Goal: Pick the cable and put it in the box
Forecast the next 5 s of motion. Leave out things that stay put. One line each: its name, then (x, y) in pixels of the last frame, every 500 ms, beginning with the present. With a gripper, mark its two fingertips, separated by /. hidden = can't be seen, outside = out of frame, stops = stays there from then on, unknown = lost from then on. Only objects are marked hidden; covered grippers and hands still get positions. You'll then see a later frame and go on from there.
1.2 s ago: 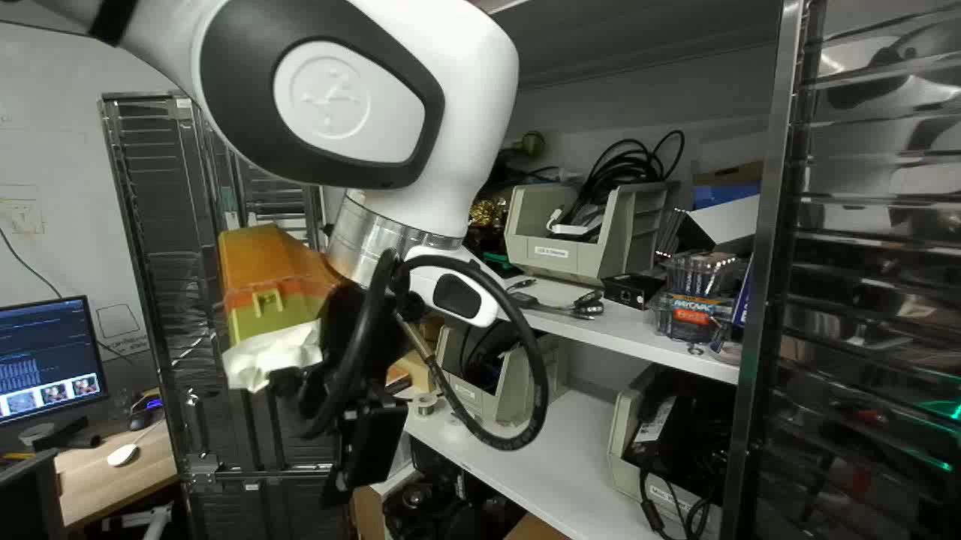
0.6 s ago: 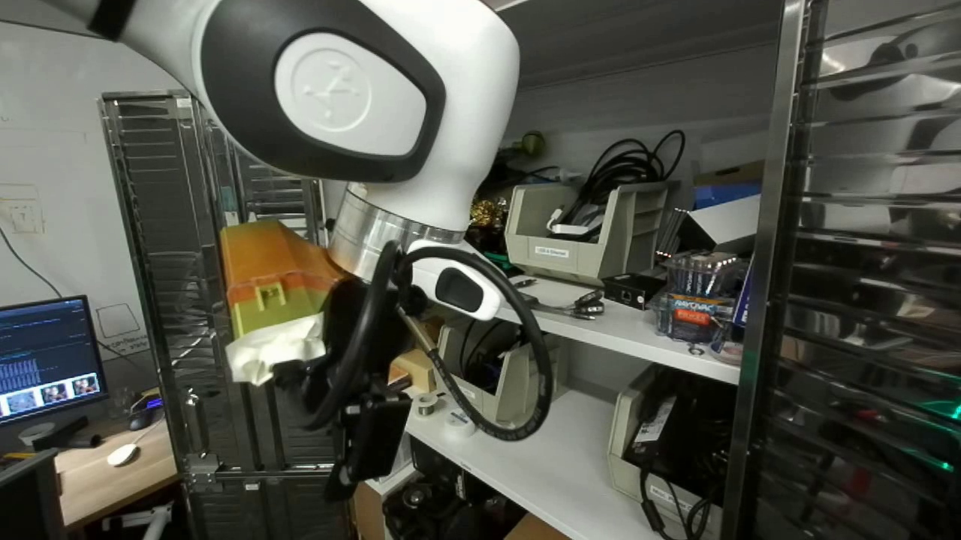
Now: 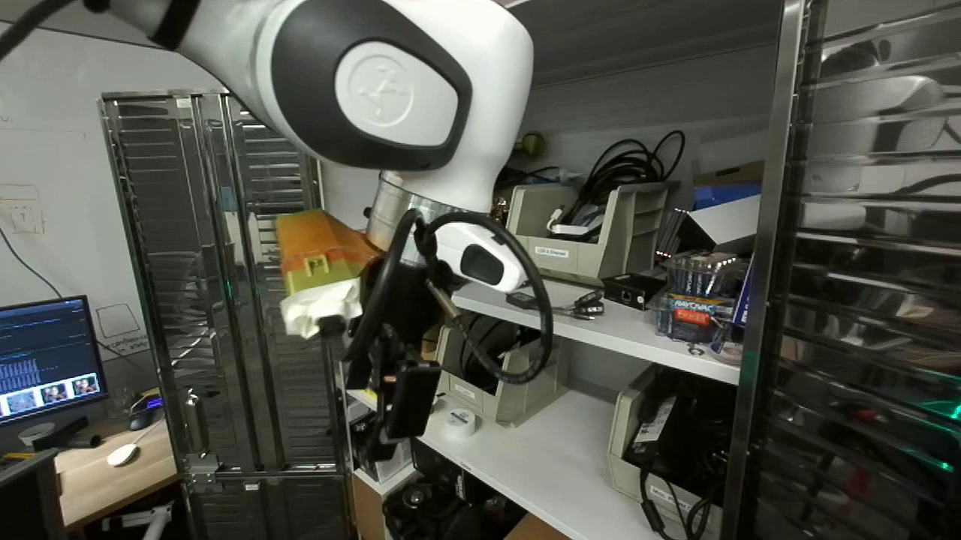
gripper: (380, 457)/(357, 392) (471, 381)/(441, 338) (527, 336)/(472, 316) (552, 323)/(482, 320) (581, 303)/(512, 317) (559, 272)/(508, 294) (532, 278)/(489, 295) (525, 290)/(486, 304) (535, 297)/(497, 312) (530, 305)/(509, 314) (525, 307)/(509, 313)

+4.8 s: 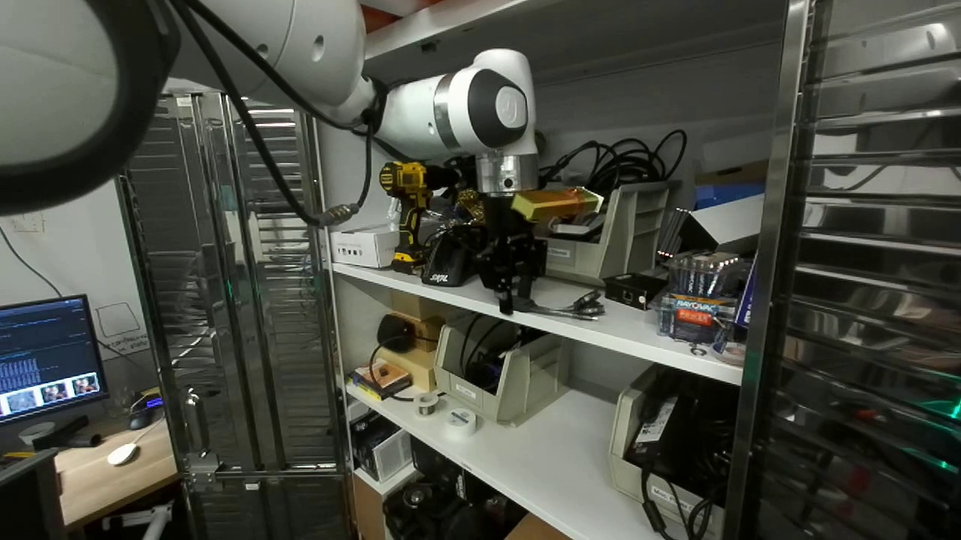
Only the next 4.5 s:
black cable with adapter: (554, 306) (546, 302) (524, 293) (548, 247) (564, 204) (577, 181) (577, 199) (574, 215) (574, 222) (575, 229)
gripper: (524, 307)/(509, 314) (521, 293)/(503, 301) (506, 263)/(487, 273) (534, 215)/(516, 226) (554, 149)/(537, 161) (576, 153)/(561, 163) (577, 159)/(563, 167) (586, 165)/(563, 176) (581, 167)/(545, 182) (558, 177)/(521, 185)

